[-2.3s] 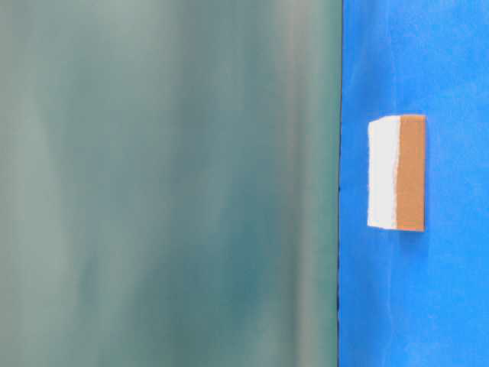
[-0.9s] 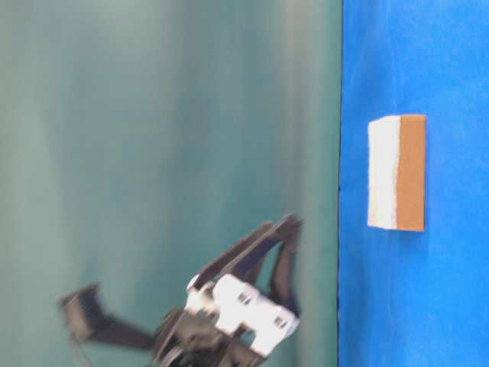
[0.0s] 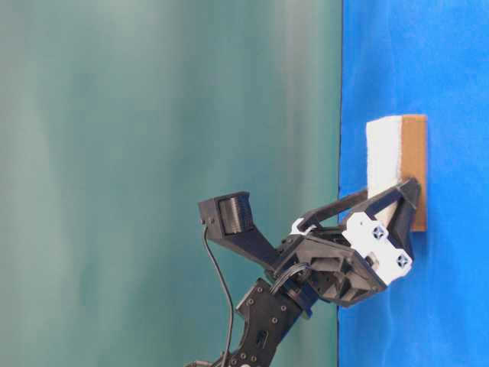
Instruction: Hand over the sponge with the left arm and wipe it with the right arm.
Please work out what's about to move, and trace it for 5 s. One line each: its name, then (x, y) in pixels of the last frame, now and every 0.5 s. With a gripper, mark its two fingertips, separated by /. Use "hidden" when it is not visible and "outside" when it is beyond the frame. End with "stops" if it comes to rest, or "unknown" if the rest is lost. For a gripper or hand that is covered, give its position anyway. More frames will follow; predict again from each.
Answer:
orange and white sponge: (397, 173) (396, 174) (304, 180) (249, 174) (255, 177) (256, 178) (258, 179) (264, 182) (262, 181) (257, 174) (253, 168)
left gripper: (416, 181)/(378, 188) (412, 189)/(397, 191) (319, 198)/(310, 199) (270, 198)/(264, 201) (276, 202)/(270, 204) (276, 202)/(270, 205) (277, 203)/(271, 205) (278, 205)/(271, 206) (268, 216)/(261, 217) (216, 278)/(208, 276) (164, 340)/(154, 334)
right gripper: outside outside outside outside outside outside (235, 155)/(224, 162) (271, 168)/(255, 167) (263, 167)/(258, 165) (257, 159)/(253, 158) (252, 151)/(248, 150)

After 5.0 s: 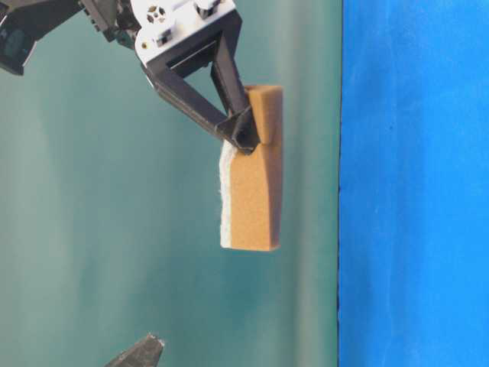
orange and white sponge: (253, 167) (302, 162) (350, 156) (399, 151) (453, 165) (476, 168) (418, 152) (438, 157) (487, 171) (458, 164) (440, 159)
left gripper: (163, 341)/(153, 335) (164, 341)/(154, 334) (165, 340)/(154, 333) (166, 339)/(155, 333) (166, 339)/(155, 333) (167, 339)/(156, 332) (175, 346)/(165, 331) (188, 365)/(178, 330) stops
right gripper: (251, 151)/(248, 150) (300, 148)/(296, 147) (349, 145)/(343, 143) (398, 142)/(390, 140) (458, 149)/(449, 146) (475, 150)/(473, 147) (414, 142)/(405, 140) (437, 144)/(431, 141) (487, 150)/(487, 147) (455, 149)/(449, 147) (436, 149)/(426, 146)

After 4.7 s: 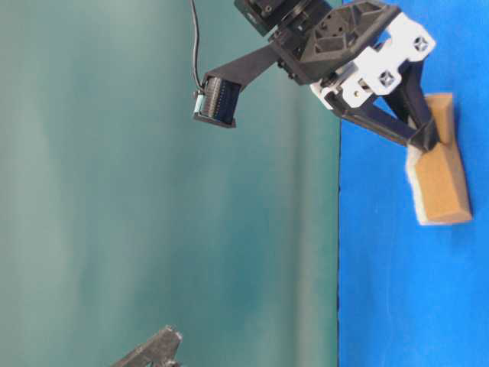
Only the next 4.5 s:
orange and white sponge: (437, 160) (442, 159) (446, 160) (450, 162) stops
right gripper: (433, 148)/(423, 146) (439, 149)/(428, 147) (397, 150)/(384, 148) (356, 150)/(339, 149) (269, 139)/(258, 141) (213, 115)/(205, 121) (171, 78)/(165, 83) outside outside outside

